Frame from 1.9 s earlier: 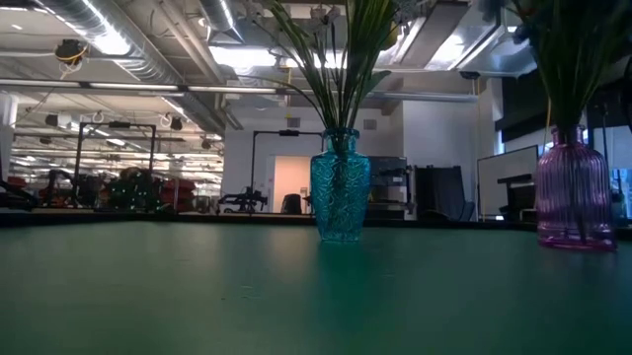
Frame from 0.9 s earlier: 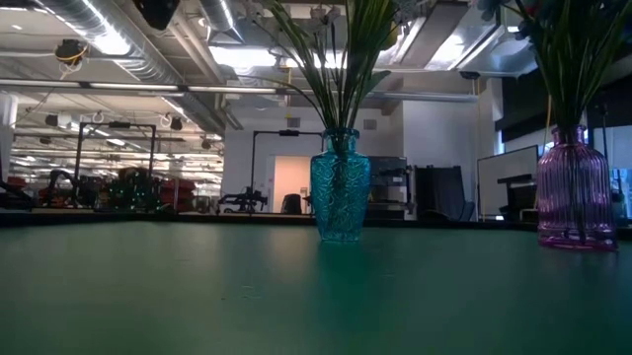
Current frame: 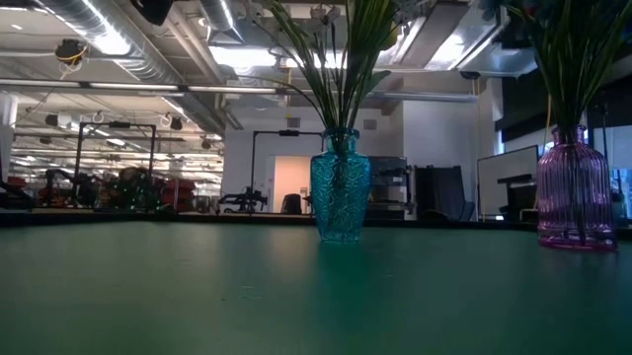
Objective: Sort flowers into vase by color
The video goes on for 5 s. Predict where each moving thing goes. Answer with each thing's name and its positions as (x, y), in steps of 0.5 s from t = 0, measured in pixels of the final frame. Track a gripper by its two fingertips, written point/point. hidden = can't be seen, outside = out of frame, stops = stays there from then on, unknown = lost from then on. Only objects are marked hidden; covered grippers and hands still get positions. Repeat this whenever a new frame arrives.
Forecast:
pink ribbed glass vase: (575, 191) (575, 191) (578, 189) (575, 191) (584, 191) (591, 189) (597, 188) stops
blue flower bunch with green leaves: (568, 71) (569, 71) (577, 69) (571, 70) (574, 68) (580, 66) stops
robot's left gripper: outside outside outside outside outside outside outside (214, 63)/(204, 45) (170, 68)/(169, 68) (166, 80)/(166, 80) (161, 97)/(161, 97)
robot's right gripper: (488, 35)/(497, 40) (490, 108)/(490, 108) (487, 109)/(487, 109) (494, 116)/(494, 116) (497, 132)/(497, 132) (501, 108)/(501, 108) (501, 93)/(501, 93) stops

